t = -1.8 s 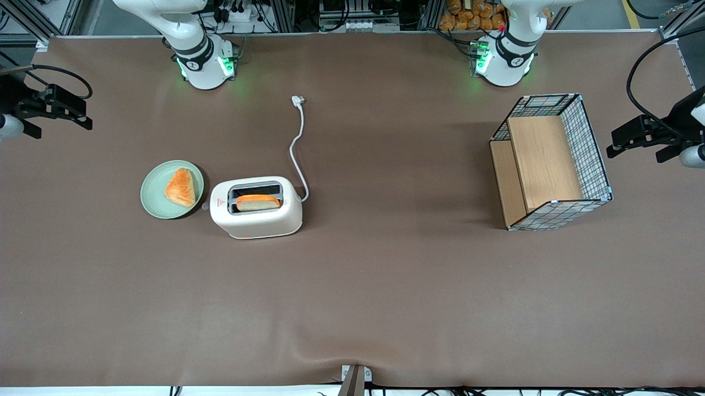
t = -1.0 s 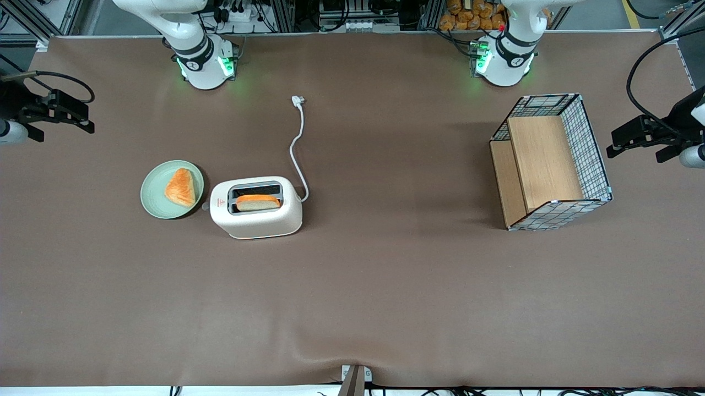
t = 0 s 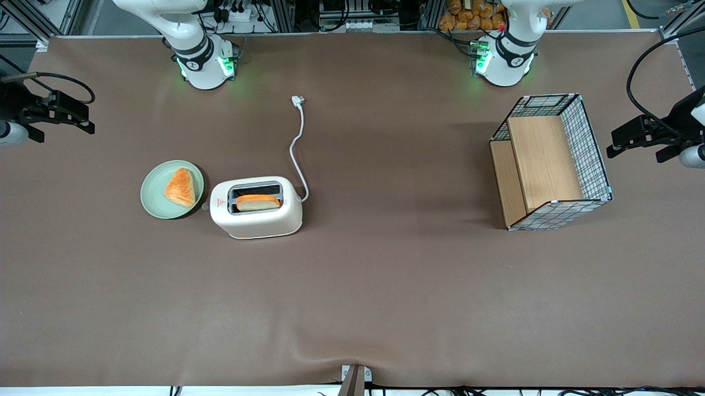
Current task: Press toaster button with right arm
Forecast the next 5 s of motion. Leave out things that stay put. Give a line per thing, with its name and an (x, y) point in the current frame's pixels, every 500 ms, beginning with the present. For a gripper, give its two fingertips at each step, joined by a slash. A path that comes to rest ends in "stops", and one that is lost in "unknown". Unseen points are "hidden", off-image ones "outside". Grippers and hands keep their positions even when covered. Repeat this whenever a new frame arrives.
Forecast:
gripper: (46, 138)/(92, 130) (45, 138)/(91, 129) (46, 136)/(92, 128) (47, 136)/(92, 128) (74, 138)/(89, 135) (102, 141)/(103, 140) (120, 148)/(120, 148) (138, 165)/(138, 165) (161, 180)/(161, 180) (179, 194)/(179, 194) (193, 203)/(194, 203)

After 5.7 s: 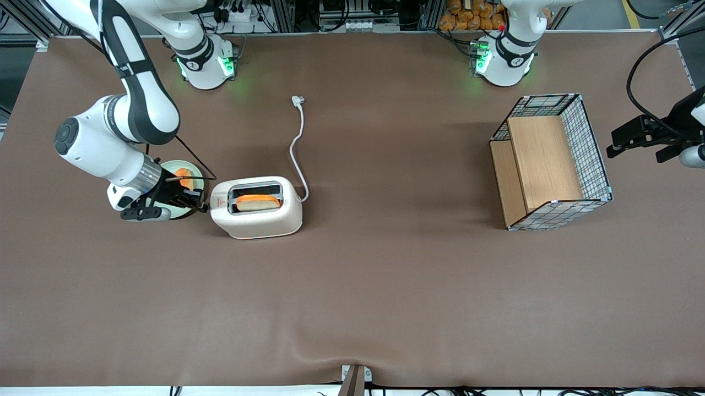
gripper: (205, 209)/(206, 209) (208, 209)/(209, 209) (210, 208)/(210, 208) (212, 209)/(213, 209) (214, 210)/(214, 210) (219, 210)/(219, 210) (219, 210)/(219, 210) (219, 208)/(220, 208) (216, 201)/(216, 201) (201, 191)/(201, 191) (175, 177)/(175, 177)

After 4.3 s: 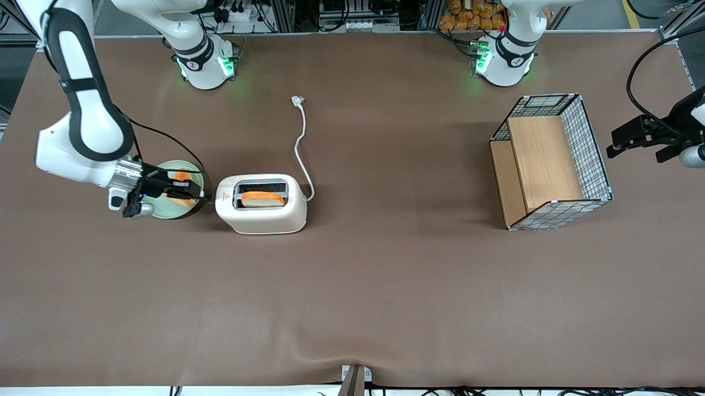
gripper: (212, 198)/(212, 198) (185, 185)/(185, 185) (156, 166)/(158, 166) (119, 145)/(132, 145) (93, 121)/(111, 120) (73, 107)/(99, 106) (57, 102)/(92, 101) (46, 96)/(89, 94) (40, 99)/(84, 97) (36, 104)/(80, 101) (24, 103)/(69, 101)

